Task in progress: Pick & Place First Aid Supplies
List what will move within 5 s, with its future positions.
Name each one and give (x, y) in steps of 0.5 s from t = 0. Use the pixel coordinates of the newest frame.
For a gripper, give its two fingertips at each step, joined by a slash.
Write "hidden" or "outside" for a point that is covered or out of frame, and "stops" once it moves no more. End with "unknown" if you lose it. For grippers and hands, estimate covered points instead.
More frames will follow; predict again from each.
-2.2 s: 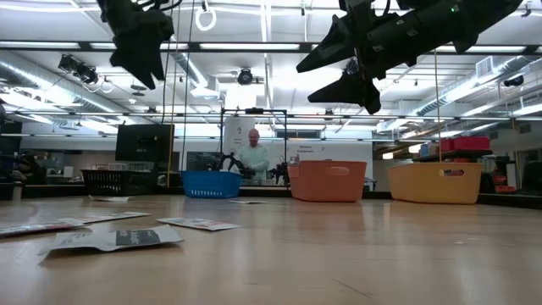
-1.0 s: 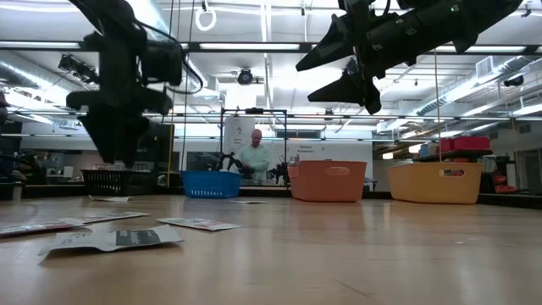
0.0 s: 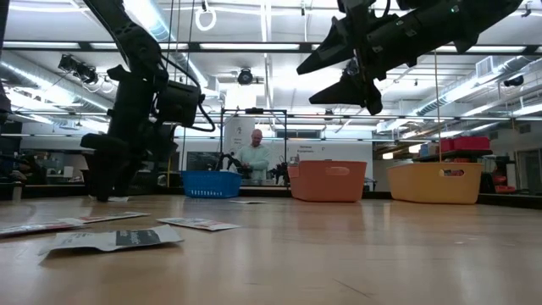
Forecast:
white first aid packet: (110, 198) (110, 198) (123, 190) (135, 182) (192, 147) (237, 117) (245, 110) (253, 102) (262, 95) stops
robot's left gripper: (122, 199)/(105, 203) (120, 200)/(109, 203) (118, 200)/(109, 202) (136, 186)/(130, 186) (194, 149)/(193, 149) (238, 121)/(239, 115) (257, 105)/(254, 98) (267, 97)/(266, 90) stops
robot's right gripper: (298, 71)/(310, 99) (298, 72)/(310, 100) (298, 72)/(310, 100) (298, 71)/(309, 99) (297, 69)/(309, 98) (295, 66)/(307, 99) (288, 55)/(298, 90) (289, 59)/(299, 93) (290, 65)/(301, 98) (285, 53)/(295, 87) (283, 61)/(297, 93)

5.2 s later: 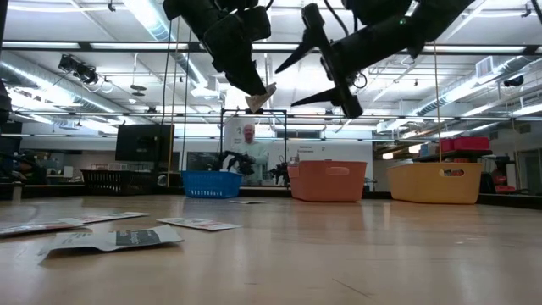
white first aid packet: (260, 97) (256, 100) (255, 101) (254, 101) (254, 102) (256, 104) (264, 110) (281, 116) (305, 124) (326, 136) (332, 165)
robot's left gripper: (265, 99)/(264, 93) (262, 101)/(261, 96) (260, 103)/(258, 97) (260, 103)/(258, 97) (244, 112)/(242, 103) (240, 67)/(239, 49) (217, 59)/(218, 41) (212, 65)/(215, 45) (224, 52)/(228, 30) (224, 52)/(231, 29) (222, 55)/(231, 36)
robot's right gripper: (278, 70)/(292, 102) (261, 79)/(272, 110) (263, 84)/(268, 100) (264, 88)/(266, 94) (265, 90)/(265, 90) (266, 93)/(266, 93) (271, 100)/(271, 100) (284, 98)/(284, 98) (314, 106)/(314, 106) (326, 129)/(326, 129) (329, 141)/(330, 142)

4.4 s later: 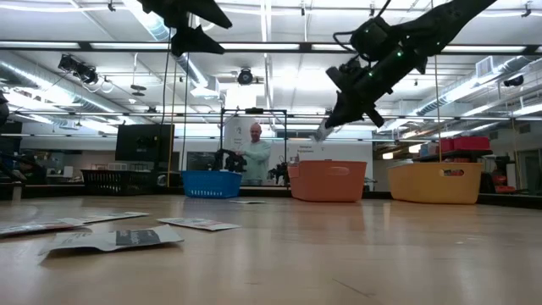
white first aid packet: (324, 130) (330, 159) hidden hidden hidden hidden hidden hidden hidden hidden hidden
robot's left gripper: (225, 51)/(231, 27) (222, 55)/(231, 36) (222, 55)/(231, 36) (228, 60)/(232, 43) (242, 90)/(238, 79) (253, 129)/(246, 129) (245, 165)/(256, 161) (241, 166)/(259, 162) (245, 166)/(265, 164) (239, 196)/(260, 195) (243, 194)/(268, 193)
robot's right gripper: (323, 124)/(323, 124) (329, 141)/(329, 141) (320, 135)/(331, 143) (298, 108)/(305, 124) (311, 86)/(314, 105) (351, 53)/(353, 72) (354, 46)/(356, 65) (354, 47)/(356, 65) (353, 46)/(356, 65) (349, 41)/(353, 60) (349, 41)/(353, 60)

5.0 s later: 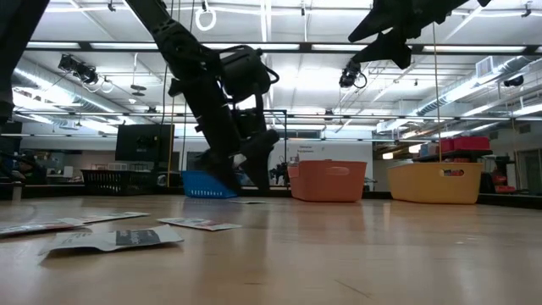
small white packet: (248, 202) (248, 202) (248, 202) (246, 200) (247, 199) (252, 194) (266, 182) (269, 153) (240, 139) (205, 123) (175, 121)
robot's left gripper: (243, 194)/(268, 193) (240, 195)/(265, 194) (239, 205)/(264, 206) (241, 206)/(258, 207) (246, 205)/(258, 206) (250, 198)/(261, 197) (262, 192)/(273, 188) (272, 155)/(282, 151) (236, 147)/(244, 146) (204, 119)/(212, 120) (170, 121)/(179, 123)
robot's right gripper: (349, 41)/(353, 60) (348, 44)/(353, 62) (347, 42)/(352, 61) (347, 43)/(352, 62) (347, 43)/(352, 62) (347, 43)/(352, 62) (347, 43)/(352, 61) (347, 41)/(352, 60) (347, 41)/(352, 60) (343, 33)/(347, 52) (342, 30)/(346, 50)

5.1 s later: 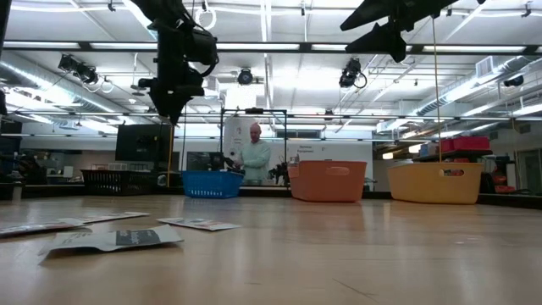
small white packet: (169, 122) (150, 123) (143, 124) (134, 124) (132, 124) hidden hidden hidden hidden hidden hidden
robot's left gripper: (165, 122)/(174, 124) (145, 122)/(154, 125) (136, 123)/(146, 126) (128, 124)/(138, 127) (128, 124)/(138, 127) (124, 122)/(140, 128) (133, 111)/(148, 113) (164, 67)/(176, 60) (198, 48)/(198, 34) (162, 91)/(140, 72) (124, 88)/(68, 60)
robot's right gripper: (341, 30)/(346, 50) (340, 30)/(345, 49) (340, 30)/(345, 49) (340, 31)/(346, 50) (340, 33)/(346, 51) (340, 33)/(346, 51) (340, 32)/(346, 51) (340, 32)/(346, 51) (340, 33)/(346, 51) (341, 42)/(347, 61) (340, 46)/(346, 66)

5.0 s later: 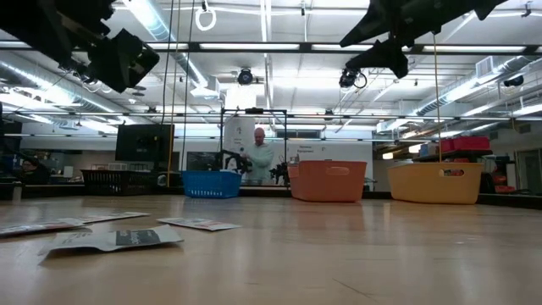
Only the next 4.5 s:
robot's left gripper: (124, 88)/(68, 60) (125, 154)/(32, 136) (132, 208)/(53, 215) (136, 212)/(63, 223) (122, 215)/(69, 221) (114, 216)/(76, 219) (113, 206)/(84, 207) (125, 194)/(102, 194) (109, 195)/(82, 194) (115, 183)/(96, 177)

